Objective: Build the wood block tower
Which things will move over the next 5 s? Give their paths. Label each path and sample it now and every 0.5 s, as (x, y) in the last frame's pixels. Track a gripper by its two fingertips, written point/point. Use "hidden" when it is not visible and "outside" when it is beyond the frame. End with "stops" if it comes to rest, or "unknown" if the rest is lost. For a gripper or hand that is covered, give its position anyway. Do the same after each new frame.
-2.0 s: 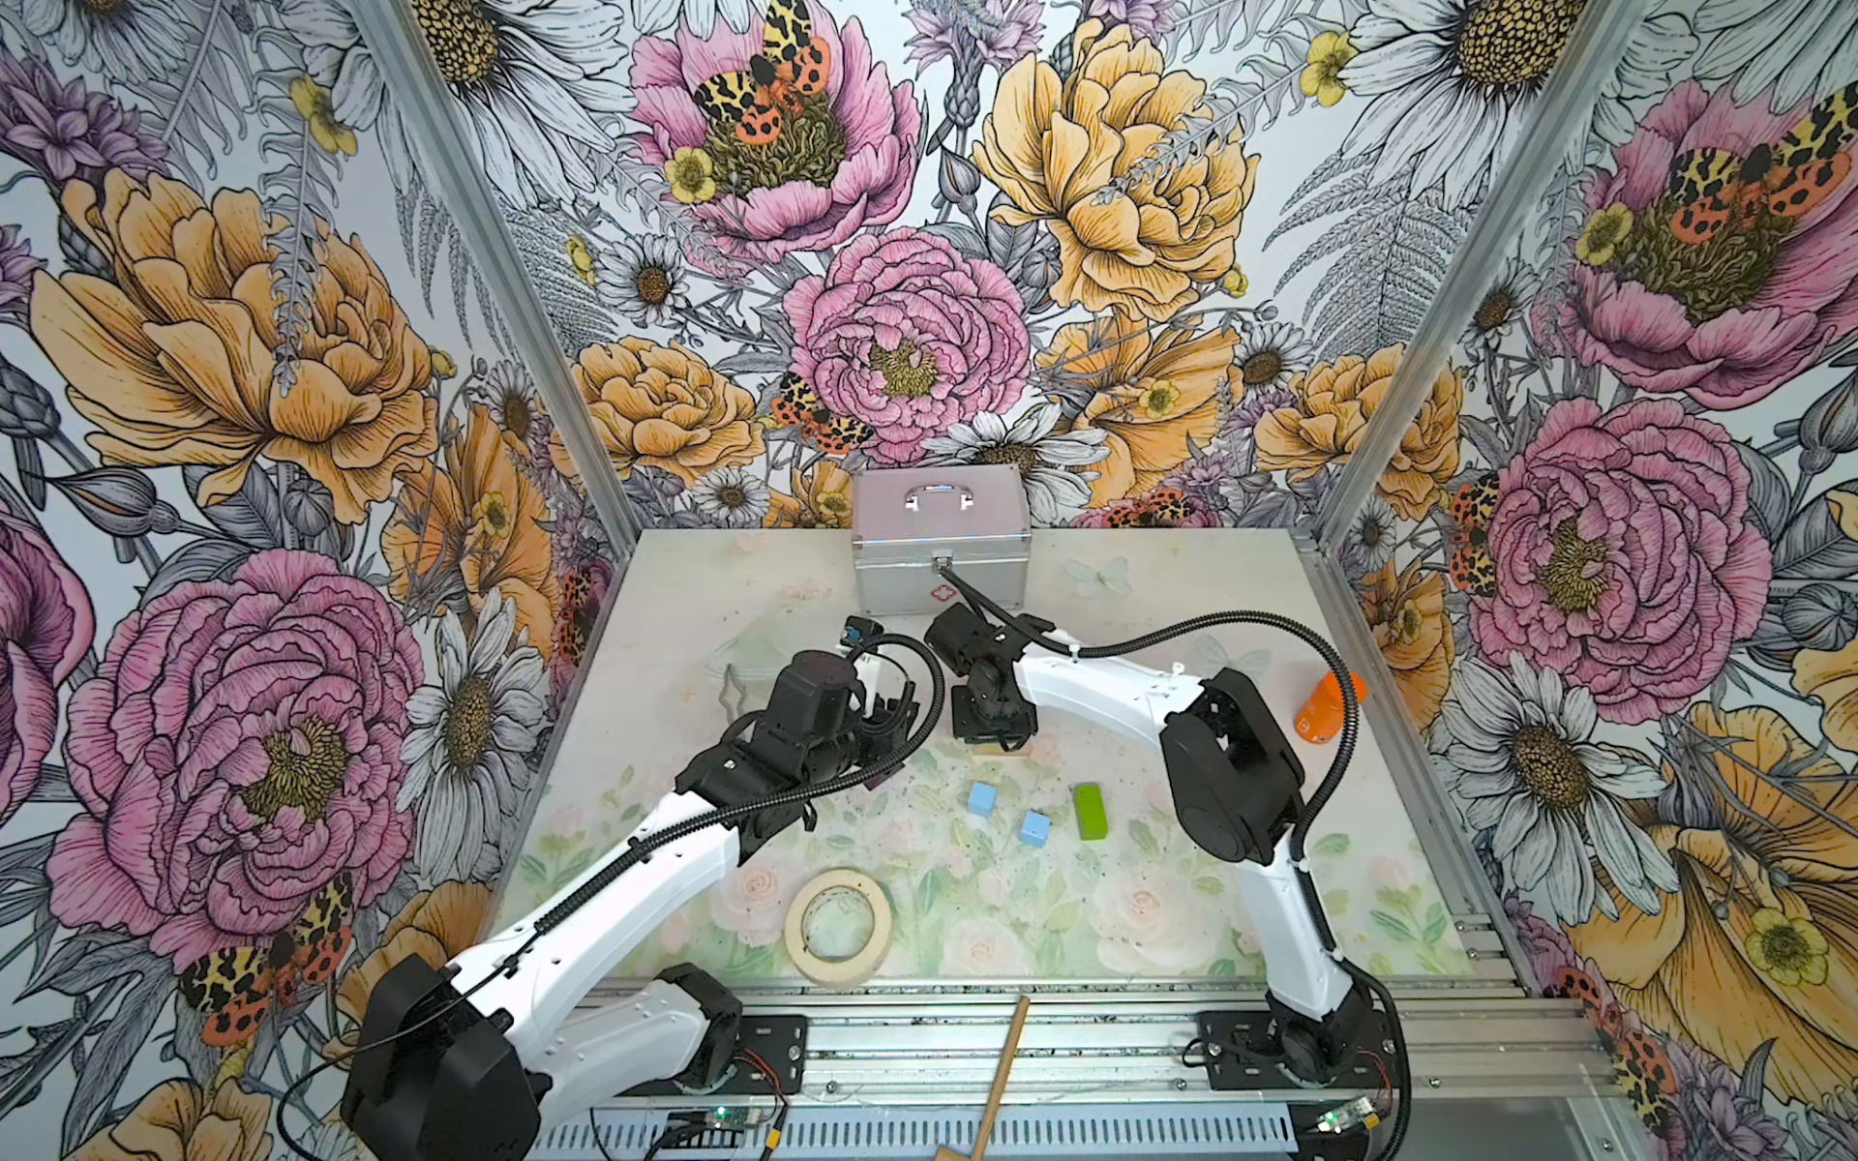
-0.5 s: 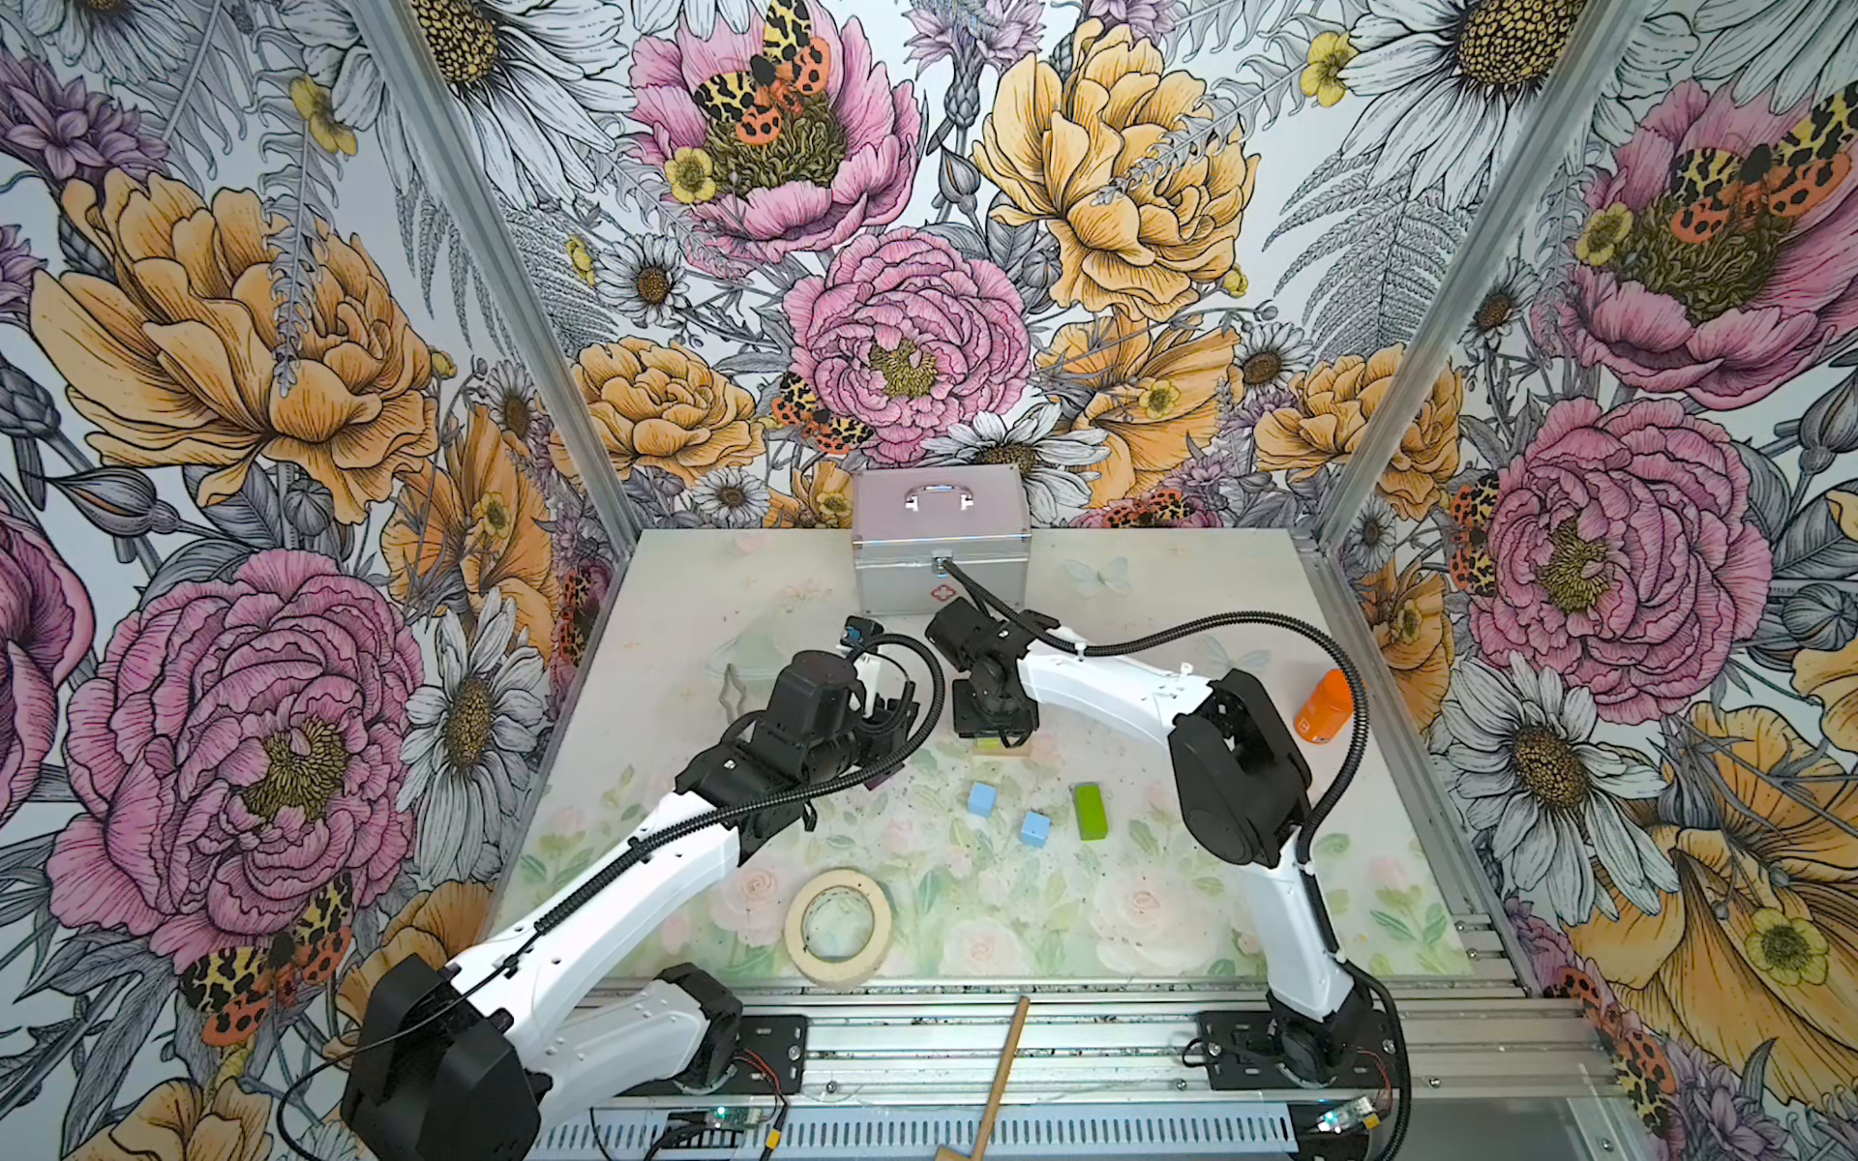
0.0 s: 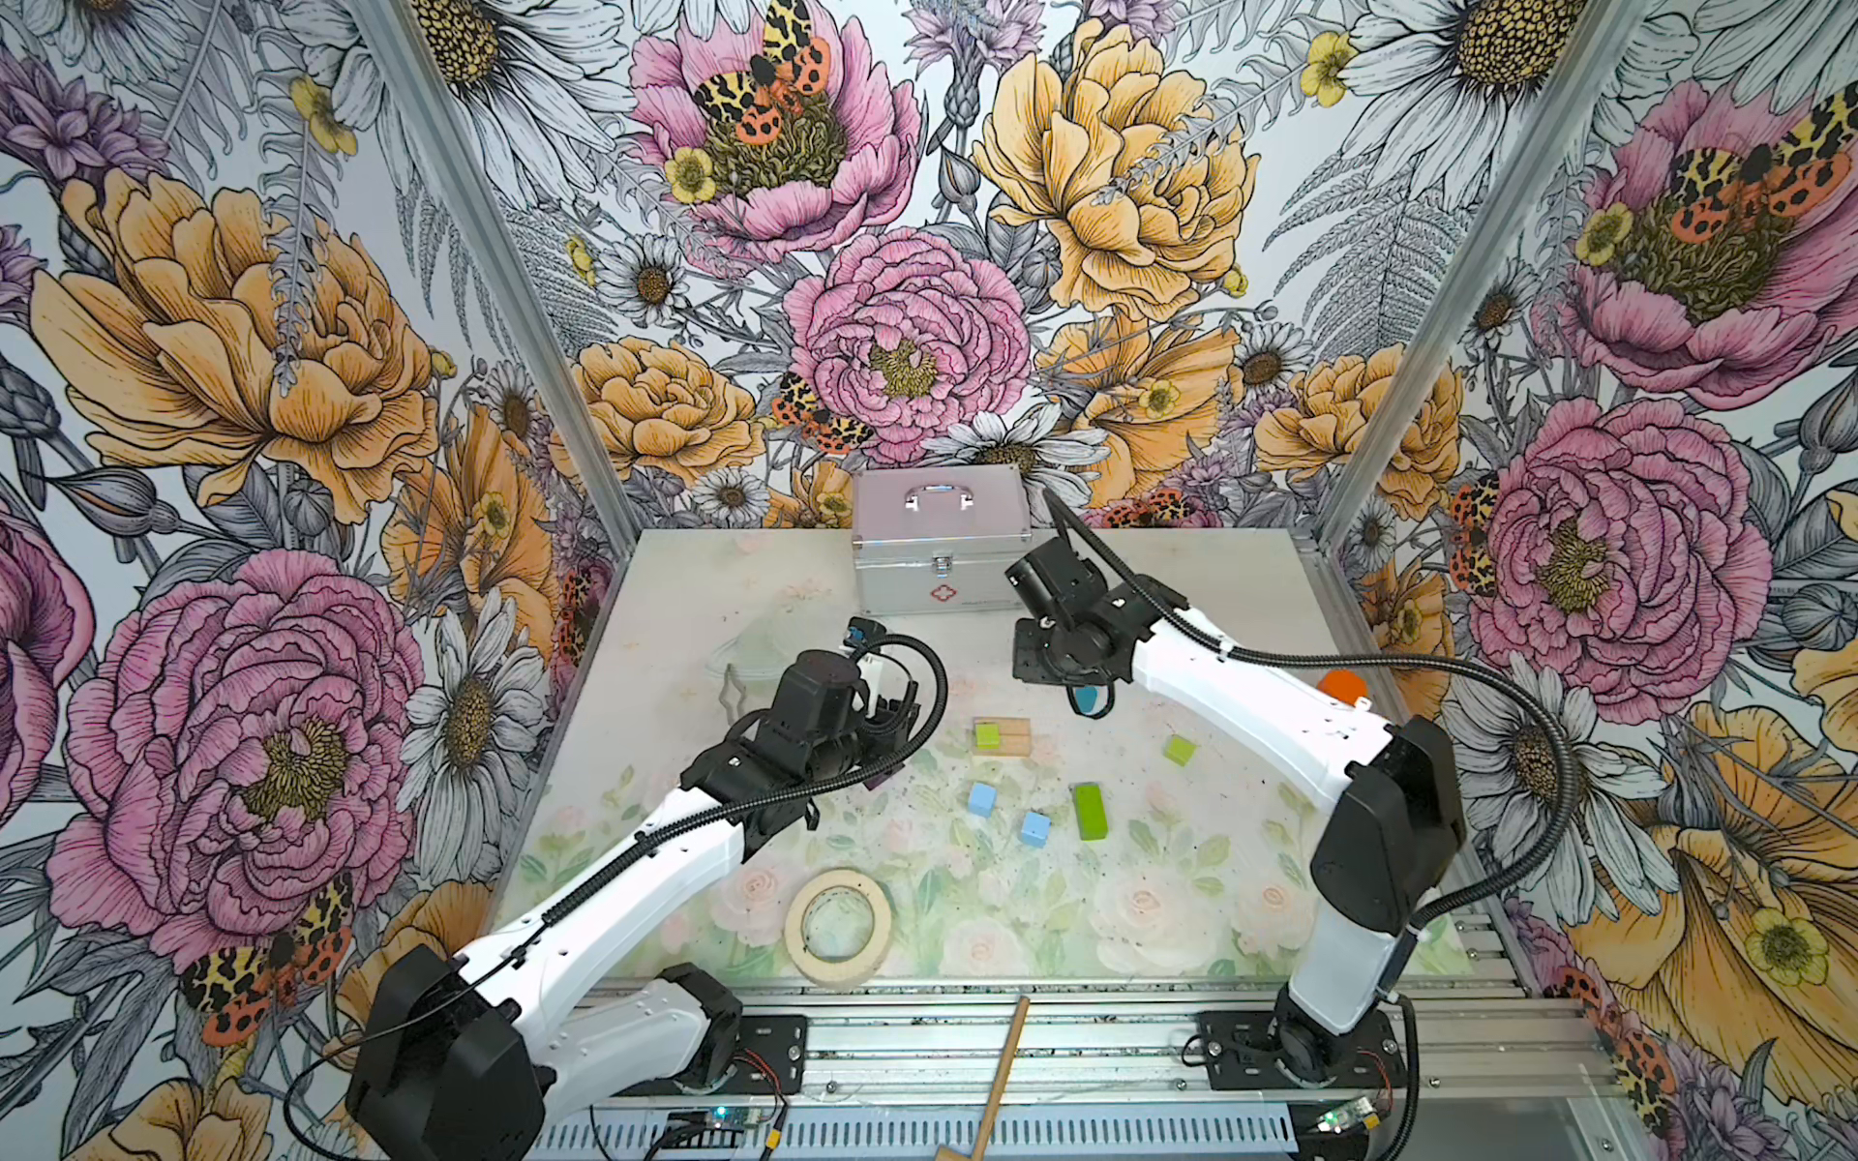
robot's right gripper: (1034, 660)/(1052, 661) (1188, 726)/(1218, 736) (1163, 733)/(1198, 747) (1160, 740)/(1197, 755) (1165, 745)/(1193, 756) (1167, 750)/(1186, 758) (1109, 744)/(1130, 747) (1038, 733)/(1060, 733) (1000, 751)/(1021, 748) (1010, 742)/(1031, 739) (1004, 731)/(1024, 729)

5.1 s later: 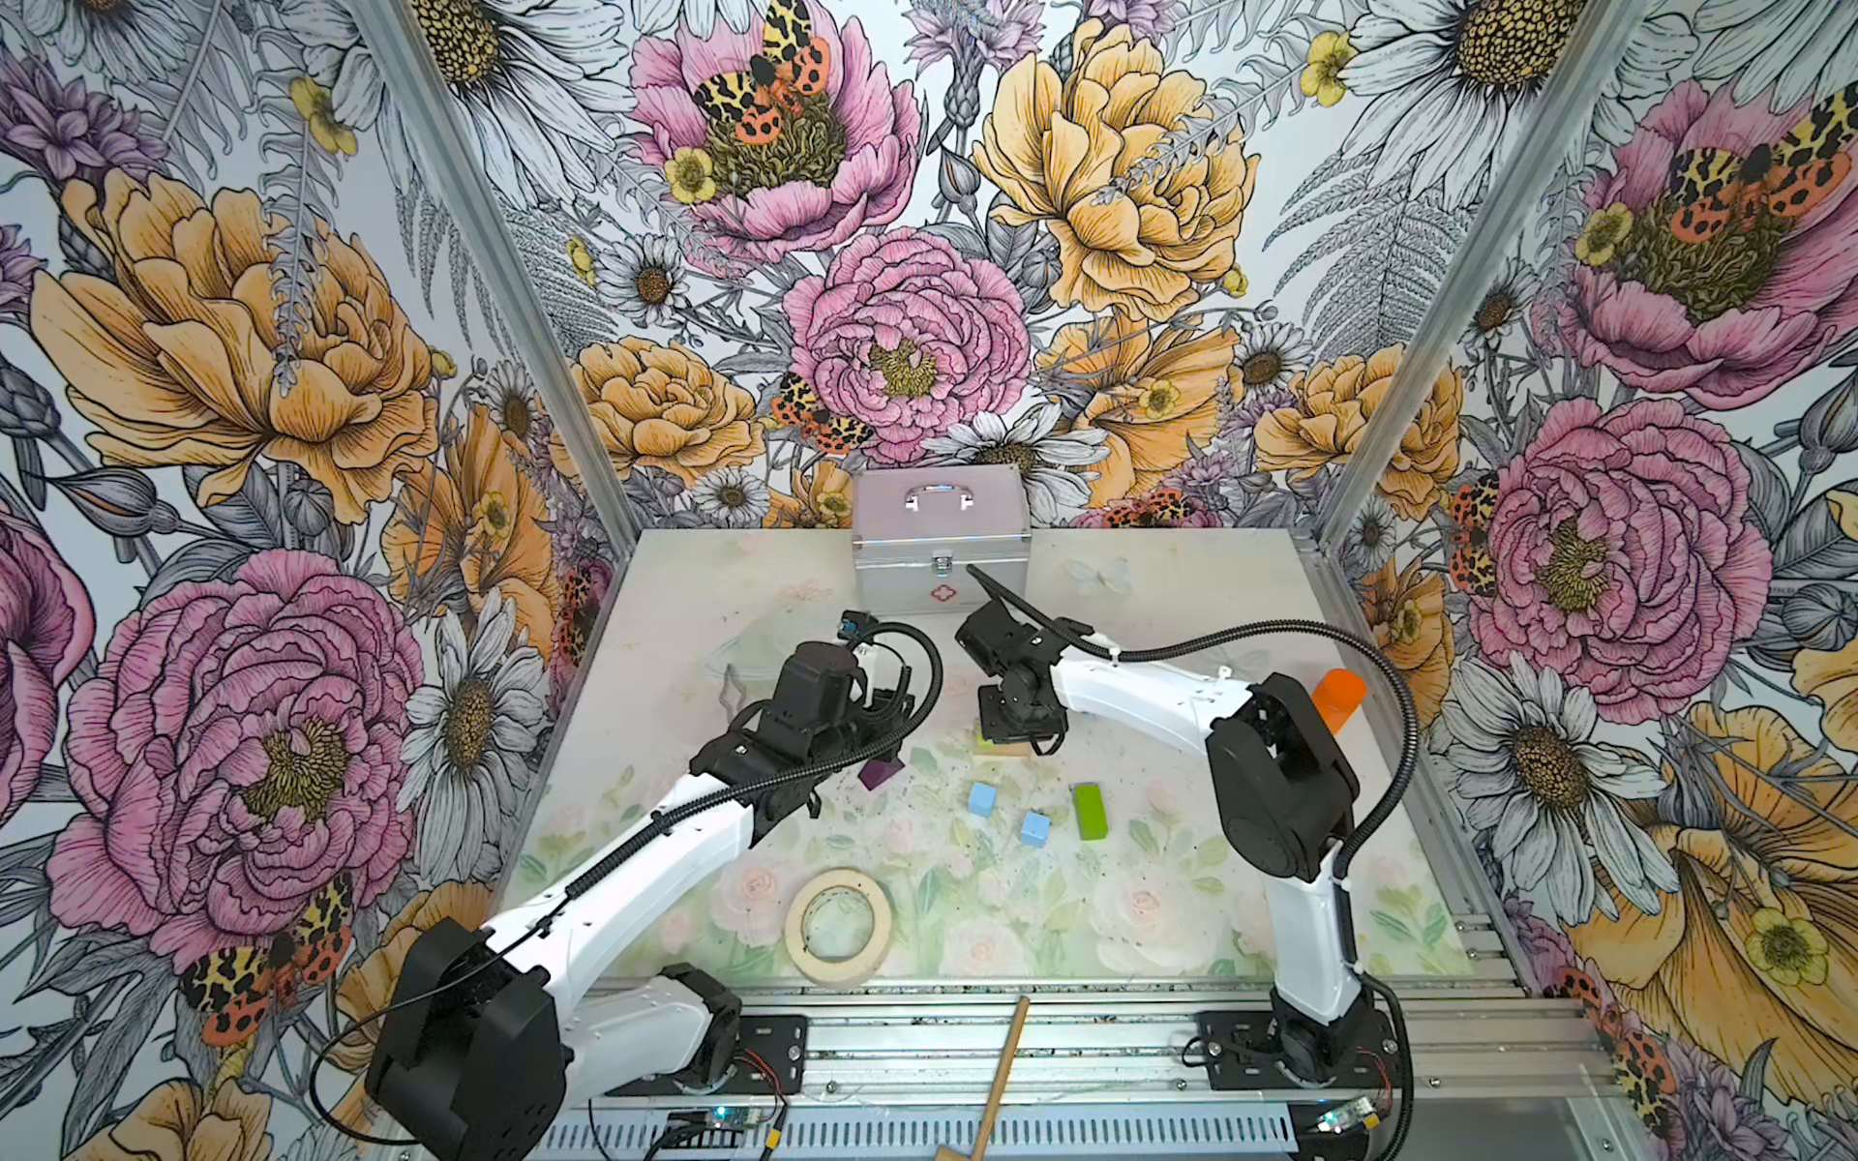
robot's left gripper: (880, 696)/(911, 702) (879, 695)/(910, 702) (879, 695)/(910, 702) (879, 695)/(910, 702) (879, 695)/(910, 702) (914, 720)/(915, 720) (941, 729)/(941, 729) (958, 734)/(958, 734) (965, 740)/(965, 740) stops
robot's right gripper: (1004, 730)/(1024, 729) (1007, 728)/(1027, 727) (1005, 729)/(1026, 727) (1003, 728)/(1031, 726) (1004, 724)/(1034, 722) (1039, 699)/(1041, 699) (1042, 706)/(1044, 706) (1027, 704)/(1028, 704) stops

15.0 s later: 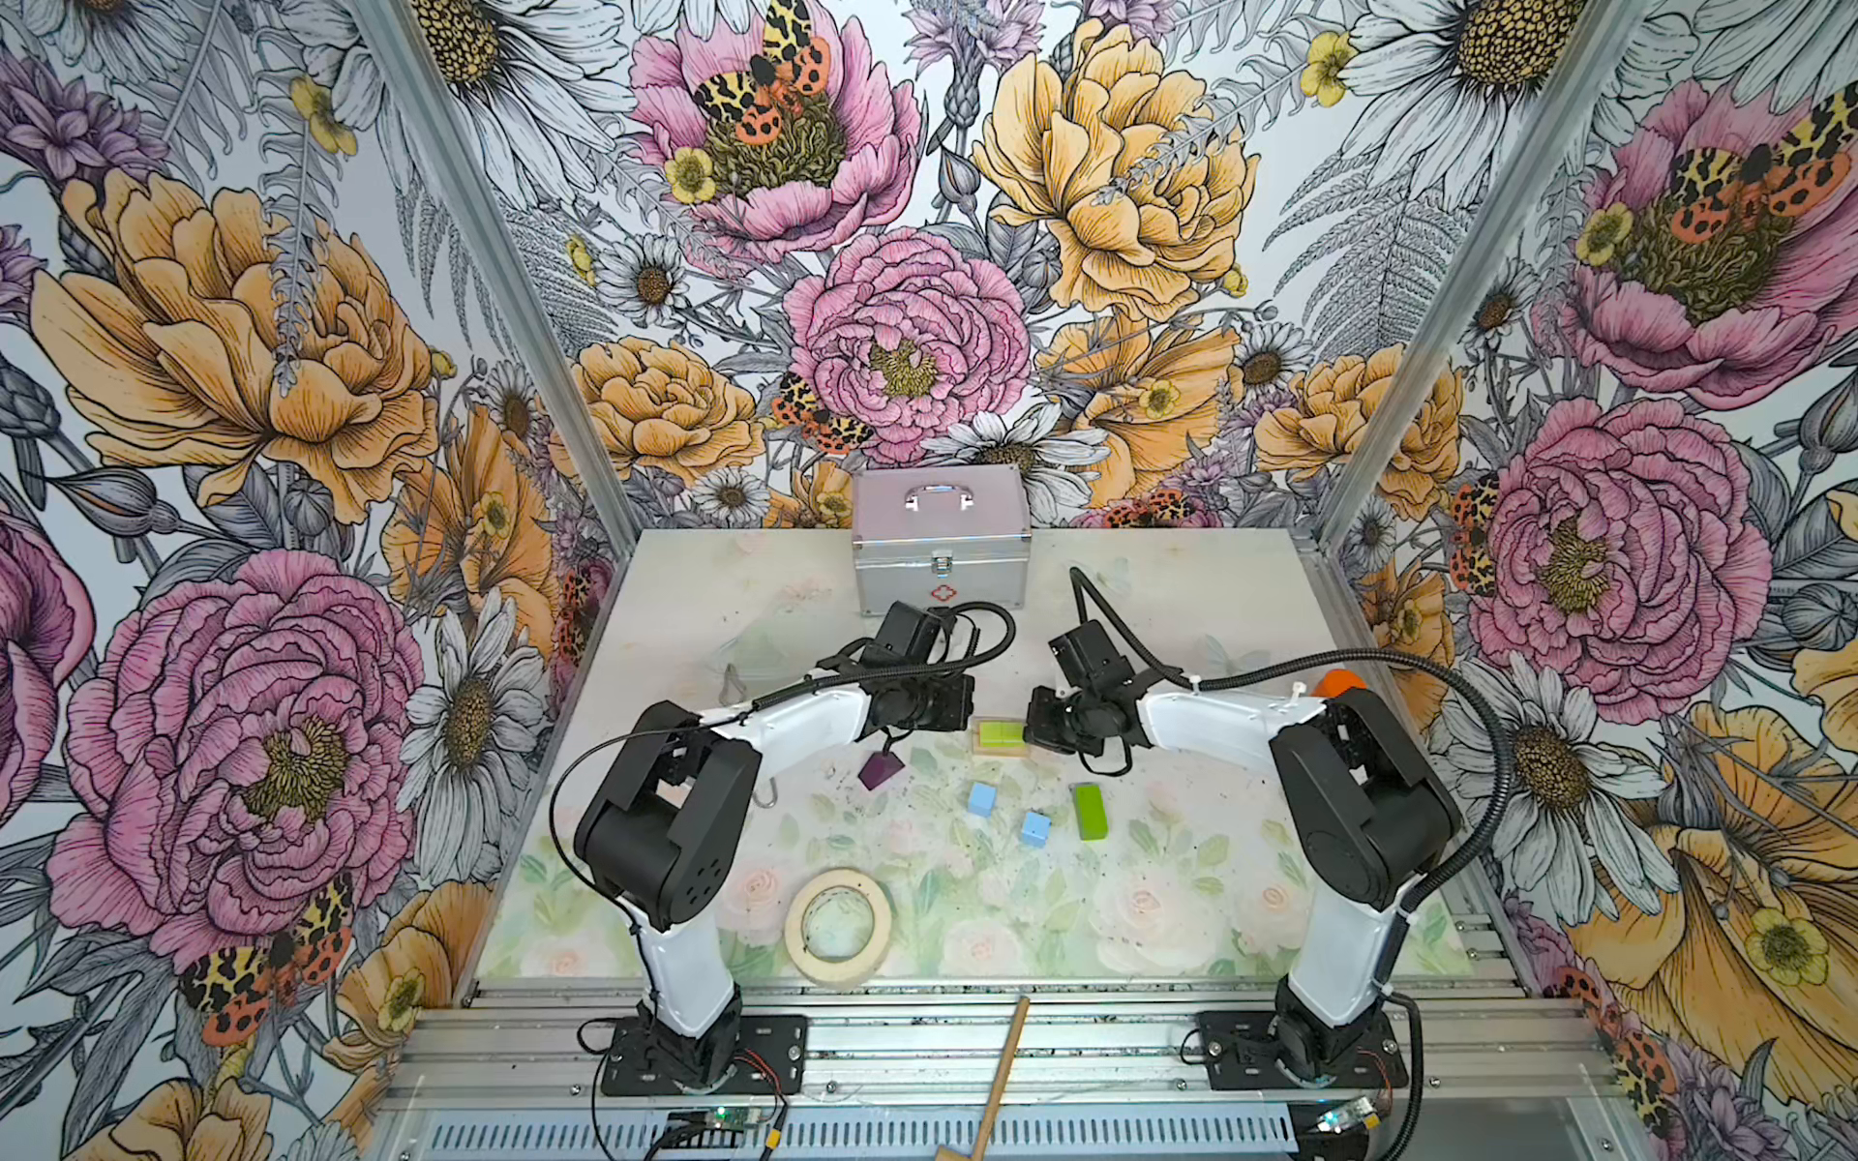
robot's left gripper: (970, 710)/(971, 710) (968, 707)/(968, 707) (968, 706)/(968, 706) (949, 679)/(949, 679) (927, 682)/(928, 682) (925, 684)/(926, 684) (924, 682)/(925, 682) (915, 675)/(917, 675) stops
robot's right gripper: (1027, 734)/(1028, 735) (1027, 735)/(1028, 735) (1027, 735)/(1028, 735) (1057, 717)/(1058, 717) (1078, 777)/(1128, 790) (1088, 808)/(1111, 813) (1089, 801)/(1109, 808) (1125, 800)/(1141, 815) (1118, 800)/(1134, 816) (1103, 778)/(1142, 819) (1086, 725)/(1149, 740)

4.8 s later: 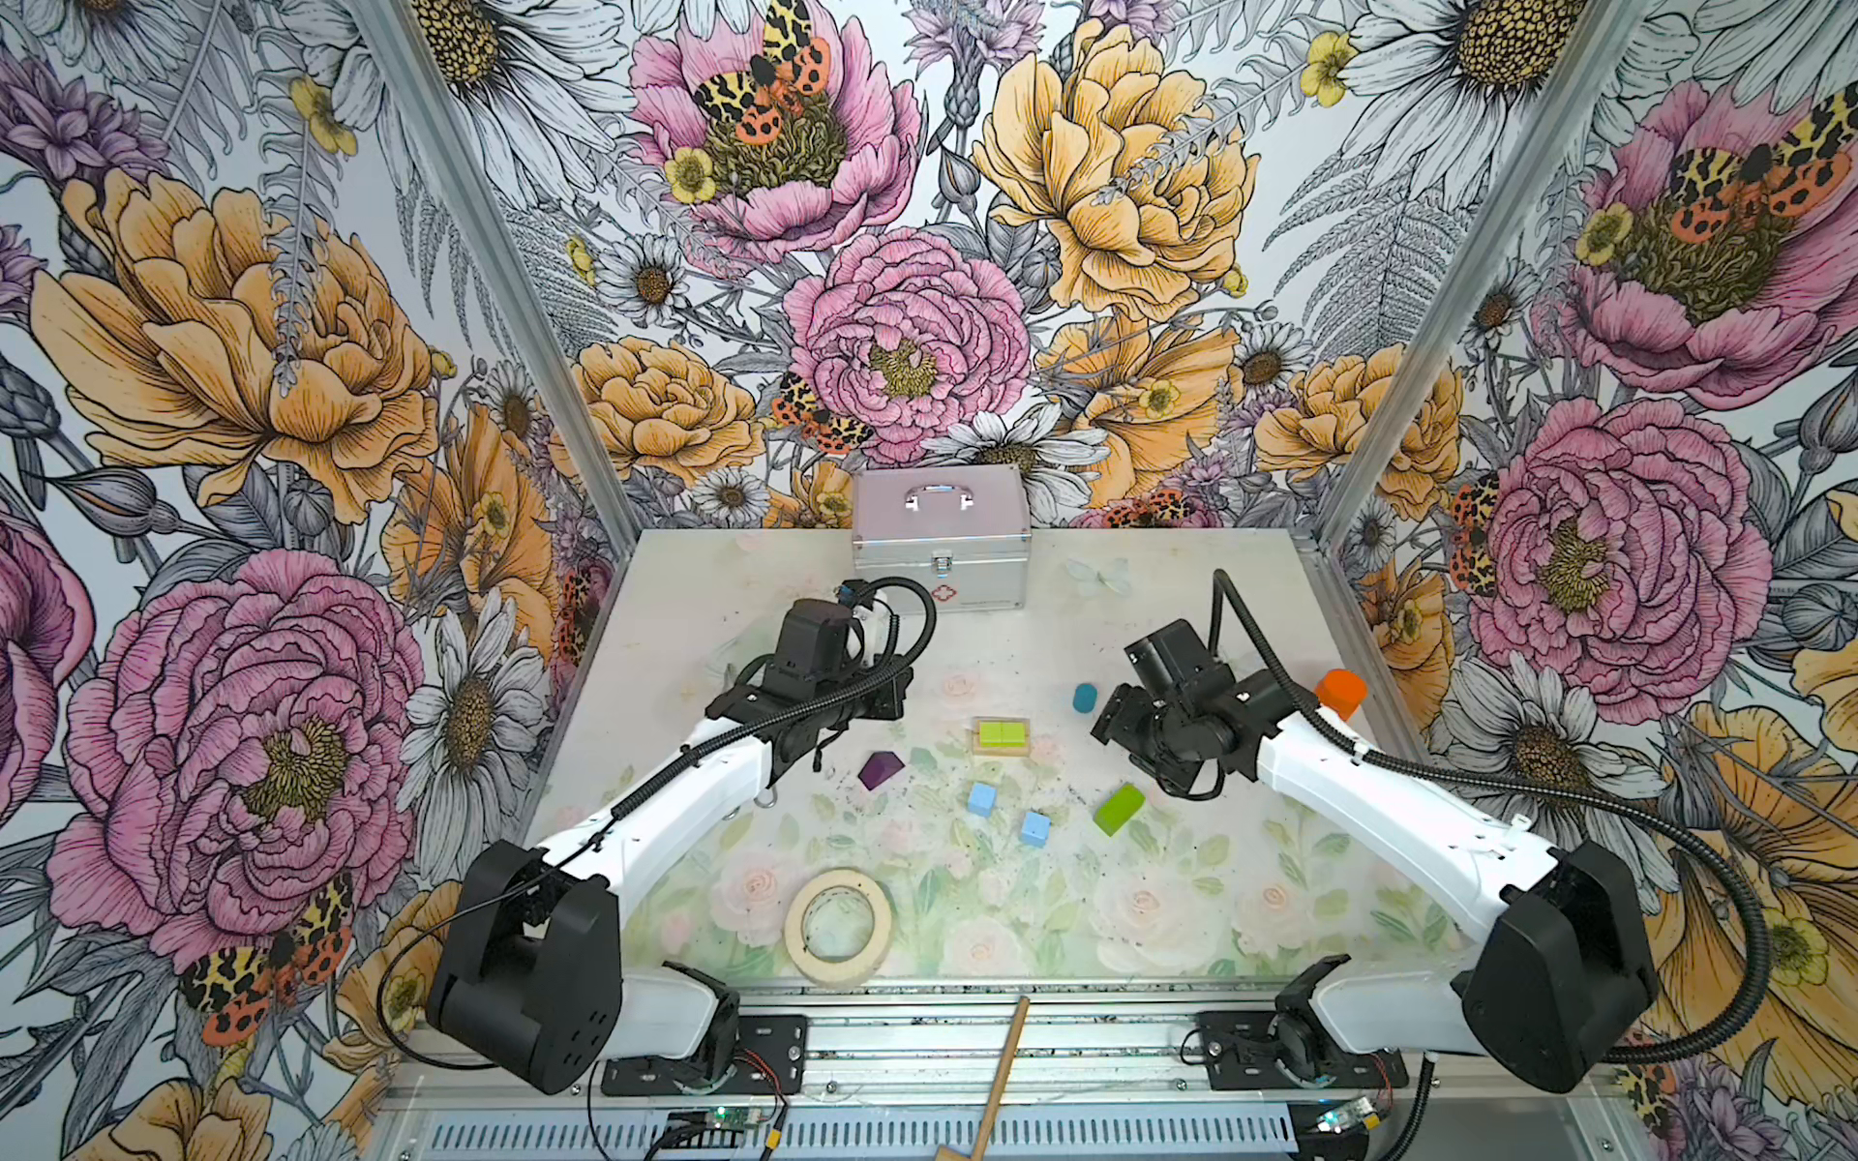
robot's right gripper: (1098, 729)/(1148, 764) (1093, 776)/(1157, 760) (1092, 818)/(1148, 792) (1086, 814)/(1138, 789) (1090, 827)/(1140, 806) (1095, 818)/(1145, 802) (1096, 813)/(1147, 799) (1093, 815)/(1143, 801) (1094, 818)/(1143, 804) (1097, 815)/(1139, 803) (1047, 729)/(1094, 723)

